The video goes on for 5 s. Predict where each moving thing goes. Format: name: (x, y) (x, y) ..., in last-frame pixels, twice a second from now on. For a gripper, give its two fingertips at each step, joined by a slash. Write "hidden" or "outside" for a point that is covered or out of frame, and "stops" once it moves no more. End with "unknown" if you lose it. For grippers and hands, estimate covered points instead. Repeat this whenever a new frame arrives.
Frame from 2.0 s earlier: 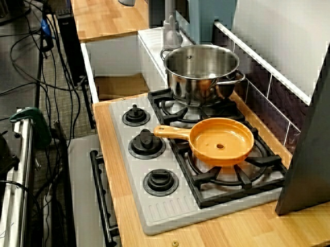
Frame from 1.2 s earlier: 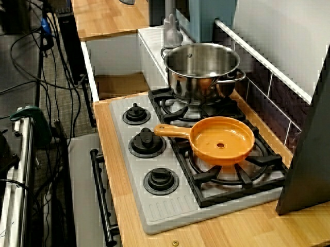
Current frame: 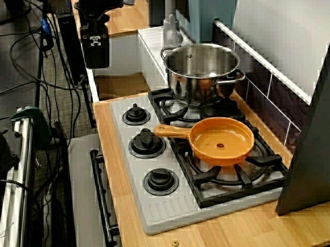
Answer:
black robot gripper: (97, 67)/(98, 52) (103, 61)/(103, 47) (117, 63)/(116, 48) (147, 76)/(147, 60) (172, 82)/(172, 66) (180, 79)/(179, 63) (179, 92)/(180, 75) (158, 80)/(163, 64) (152, 75)/(158, 60) (155, 80)/(165, 64) (169, 97)/(182, 79)

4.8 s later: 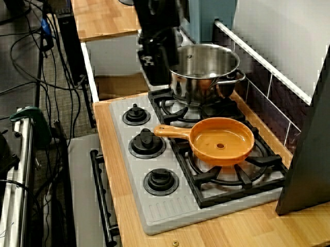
orange frying pan: (216, 140) (216, 140) (216, 140) (216, 140) (216, 140) (216, 140) (214, 141) (214, 138) (214, 119) (213, 96) (216, 71)
black robot gripper: (159, 84)/(172, 67) (181, 111)/(194, 93) (187, 121)/(199, 102) (194, 132)/(204, 111) (201, 152)/(211, 128) (208, 171)/(217, 145) (210, 179)/(217, 160) (211, 169)/(215, 158) (209, 146)/(215, 137) (207, 121)/(214, 113) (210, 95)/(218, 87)

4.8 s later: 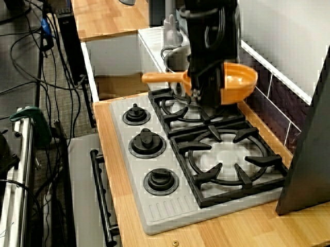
orange frying pan: (213, 82) (222, 54) (231, 25) (231, 25) (226, 43) (219, 63) (201, 89) (196, 112) (201, 129) (208, 140) (210, 148)
black robot gripper: (205, 107)/(213, 98) (218, 77)/(225, 70) (231, 48)/(237, 41) (233, 52)/(238, 44) (228, 78)/(234, 68) (212, 96)/(221, 87) (191, 117)/(200, 110) (182, 139)/(192, 135) (184, 157)/(194, 153) (188, 166)/(200, 161) (197, 173)/(214, 155)

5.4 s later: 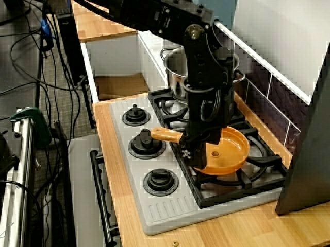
orange frying pan: (210, 148) (210, 148) (210, 148) (210, 148) (210, 148) (209, 148) (203, 147) (205, 136) (217, 106) (226, 90) (234, 84)
black robot gripper: (196, 167)/(212, 145) (198, 142)/(208, 121) (203, 130)/(207, 109) (210, 131)/(210, 110) (211, 141)/(211, 119) (209, 145)/(210, 126) (206, 138)/(206, 130) (207, 124)/(208, 116) (217, 95)/(217, 86) (226, 78)/(227, 70) (233, 70)/(235, 63)

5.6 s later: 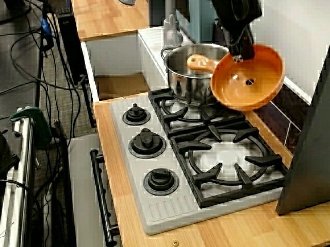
orange frying pan: (243, 76) (237, 83) (230, 85) (222, 99) (213, 123) (209, 134) (205, 145) (204, 149) stops
black robot gripper: (242, 60)/(246, 54) (236, 67)/(241, 61) (231, 69)/(235, 63) (224, 84)/(228, 77) (217, 109)/(219, 102) (213, 120)/(216, 109) (210, 130)/(213, 116) (200, 129)/(207, 112) (186, 119)/(197, 102) (175, 120)/(190, 102) (165, 128)/(182, 109)

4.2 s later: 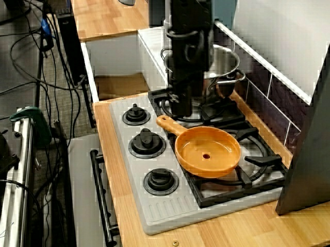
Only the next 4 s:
orange frying pan: (204, 149) (204, 149) (204, 149) (204, 149) (204, 149) (204, 147) (204, 138) (208, 101) (211, 78)
black robot gripper: (180, 116)/(194, 97) (171, 123)/(187, 104) (161, 131)/(179, 112) (162, 135)/(179, 116) (159, 140)/(177, 120) (155, 143)/(166, 131) (153, 132)/(163, 125) (156, 97)/(166, 90) (157, 76)/(167, 69)

